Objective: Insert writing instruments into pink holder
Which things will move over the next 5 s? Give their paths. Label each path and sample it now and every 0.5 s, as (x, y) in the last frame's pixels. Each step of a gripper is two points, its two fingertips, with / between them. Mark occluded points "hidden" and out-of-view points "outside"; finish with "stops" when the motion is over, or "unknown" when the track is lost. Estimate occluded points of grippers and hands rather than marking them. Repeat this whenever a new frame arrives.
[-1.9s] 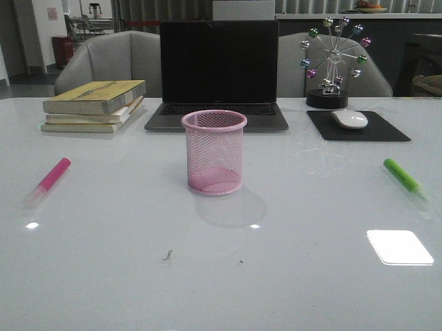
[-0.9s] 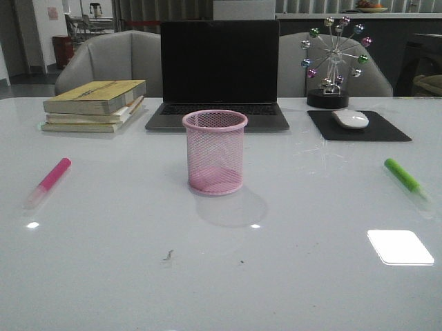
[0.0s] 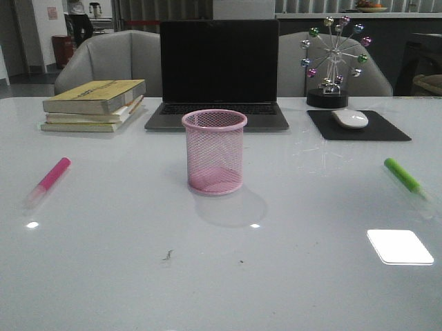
green highlighter pen: (407, 181) (407, 181) (407, 181) (407, 181) (407, 181) (407, 181) (407, 181) (405, 178) (360, 131) (314, 83) (241, 35)
robot's right gripper: outside outside outside (433, 105)/outside (399, 133)/(428, 133) (390, 167)/(418, 167) (393, 181)/(420, 180) (394, 188)/(421, 188) (396, 187)/(415, 187) (337, 112)/(353, 113) (230, 37)/(247, 39)

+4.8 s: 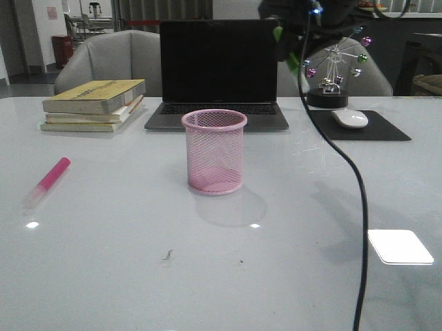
green highlighter pen: (291, 59) (217, 51) (203, 82) (209, 97) (216, 133) (218, 143) stops
robot's left gripper: outside outside outside outside outside outside outside outside outside (15, 63)/(42, 60) (39, 148)/(65, 146)
robot's right gripper: (280, 61)/(296, 63) (199, 32)/(216, 35) (196, 91)/(213, 90) (198, 84)/(215, 84) (201, 32)/(235, 31) outside outside outside outside outside outside

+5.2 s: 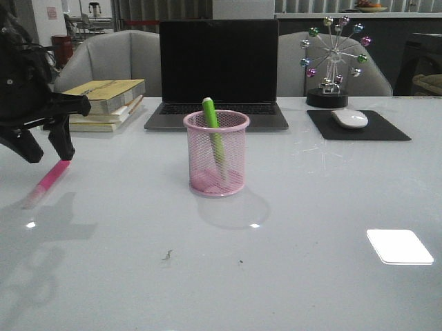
pink highlighter pen: (48, 183) (48, 183) (47, 183) (55, 167) (82, 115) hidden hidden (207, 3) (216, 31) (224, 58) (222, 90)
robot's left gripper: (40, 161)/(66, 158) (43, 171)/(69, 169) (42, 185)/(68, 183) (47, 183)/(60, 182) (99, 79)/(110, 79) outside outside outside (210, 35)/(224, 33) (222, 56)/(235, 55) (222, 84)/(235, 83)

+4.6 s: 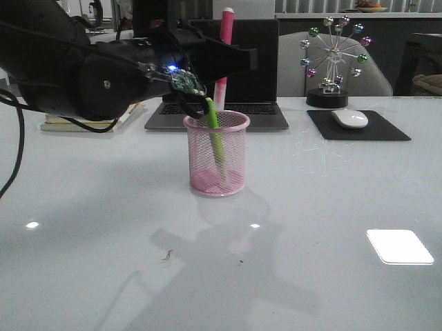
pink highlighter pen: (224, 60) (222, 95) (225, 145) stops
robot's left gripper: (222, 57)/(235, 56) (220, 88)/(235, 88) (215, 78)/(238, 76) outside outside outside outside outside outside outside outside

